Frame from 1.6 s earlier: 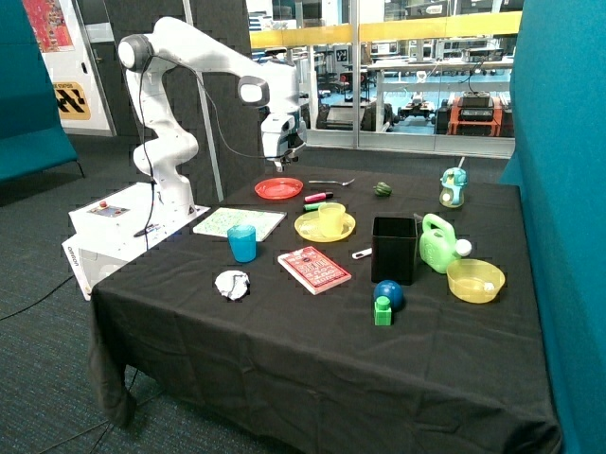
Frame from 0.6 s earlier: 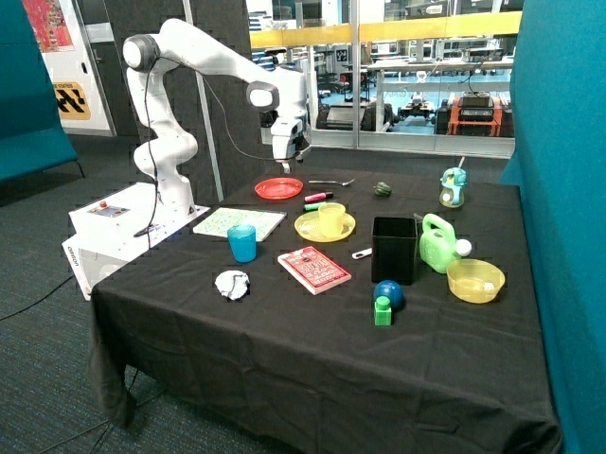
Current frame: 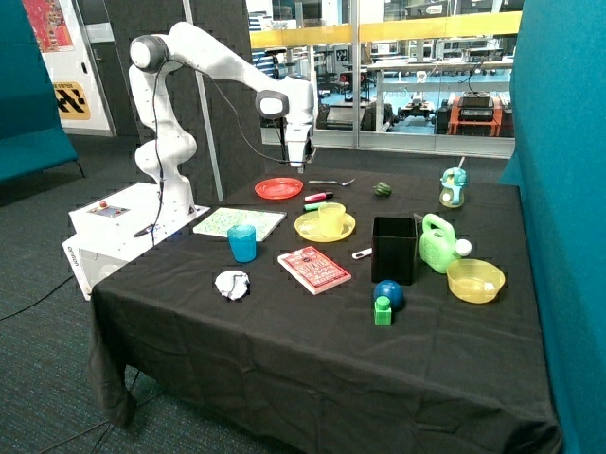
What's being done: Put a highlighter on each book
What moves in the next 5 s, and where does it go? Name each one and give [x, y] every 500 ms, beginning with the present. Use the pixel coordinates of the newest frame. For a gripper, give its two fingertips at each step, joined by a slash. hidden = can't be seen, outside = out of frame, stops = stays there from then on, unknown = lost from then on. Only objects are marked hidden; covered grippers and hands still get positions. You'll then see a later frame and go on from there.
gripper: [303, 172]/[303, 170] [308, 180]/[308, 178] [314, 191]/[314, 187] [322, 198]/[320, 191] [324, 202]/[322, 196] [324, 204]/[323, 201] [323, 206]/[322, 202] [321, 205]/[319, 202] [316, 208]/[315, 204] stops

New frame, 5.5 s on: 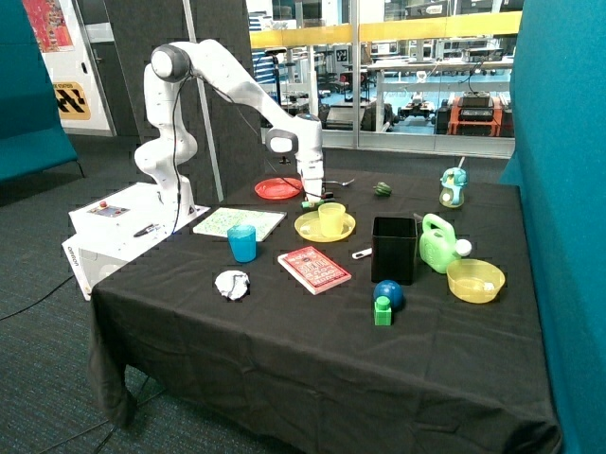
green highlighter: [318, 202] [319, 192] [322, 178] [324, 171] [324, 172] [323, 175] [319, 182] [313, 192] [309, 205] [306, 220] [310, 233]
gripper: [312, 206]/[311, 204] [312, 195]/[311, 193] [315, 181]/[314, 178] [318, 172]/[318, 170] [318, 172]/[320, 169] [313, 175]/[316, 173] [307, 182]/[311, 180] [302, 191]/[307, 188] [297, 205]/[303, 202] [294, 220]/[300, 217] [298, 232]/[304, 229]

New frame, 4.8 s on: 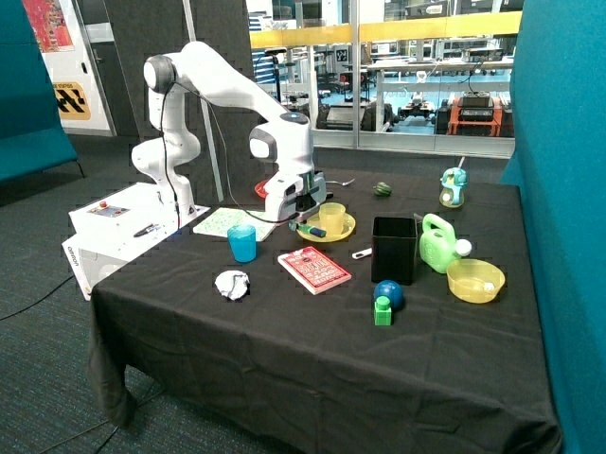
green highlighter: [308, 229] [314, 239] [316, 248] [314, 253] stops
gripper: [296, 228]/[301, 225] [302, 238]/[308, 234] [303, 246]/[309, 243] [302, 251]/[308, 247] [302, 251]/[307, 247] [300, 250]/[306, 246] [299, 248]/[305, 244] [299, 238]/[307, 233] [298, 221]/[308, 213] [301, 207]/[309, 199] [303, 193]/[310, 185]

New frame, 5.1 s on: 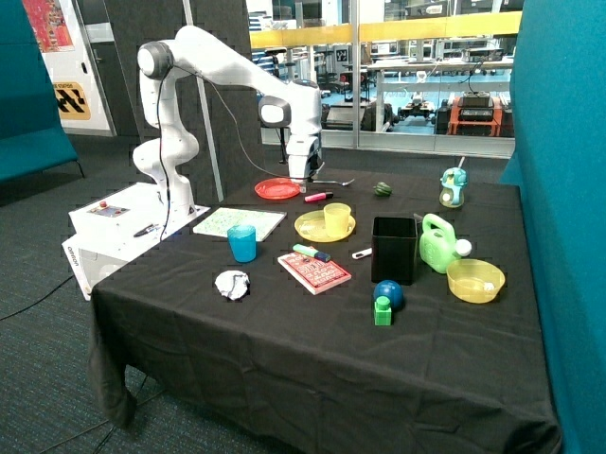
gripper: [305, 191]/[311, 183] [313, 183]/[315, 177] [319, 182]/[319, 177] [322, 186]/[321, 181] [322, 191]/[320, 186] [323, 193]/[320, 188] [324, 196]/[321, 190] [325, 198]/[322, 192] [326, 200]/[324, 194] stops

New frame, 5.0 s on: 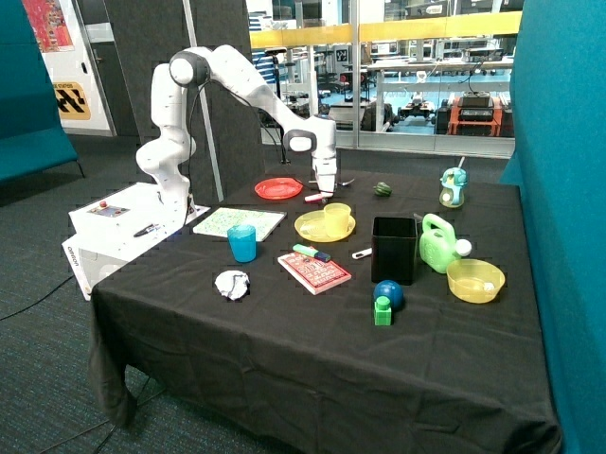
pink highlighter: [319, 197] [319, 197] [319, 197] [319, 196] [318, 193] [315, 186] [310, 184] [300, 185] [289, 188] [272, 197] [260, 205]
gripper: [326, 202]/[324, 197] [324, 202]/[322, 197] [322, 201]/[321, 197] [322, 200]/[321, 198] [321, 197]/[320, 194] [318, 190]/[318, 188] [312, 188]/[311, 185] [303, 189]/[303, 186] [292, 193]/[293, 190] [275, 201]/[276, 198] [262, 208]/[263, 205]

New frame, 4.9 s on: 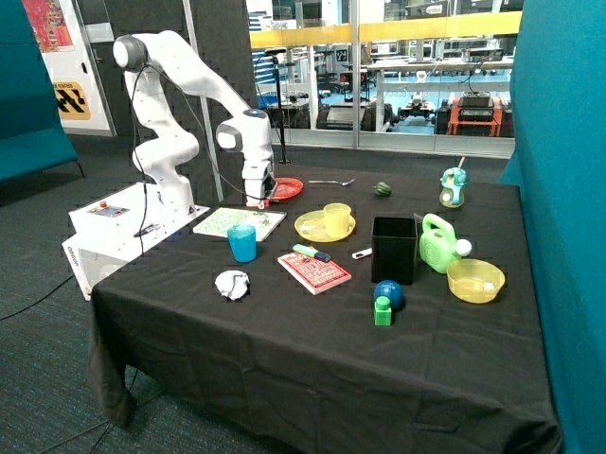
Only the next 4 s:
pink highlighter: [261, 203] [255, 210] [251, 217] stops
gripper: [264, 207]/[265, 204] [255, 214]/[257, 211] [250, 220]/[253, 217] [250, 221]/[252, 217] [249, 221]/[252, 217] [251, 215]/[255, 209] [260, 203]/[262, 198] [266, 194]/[269, 187] [265, 193]/[268, 187]

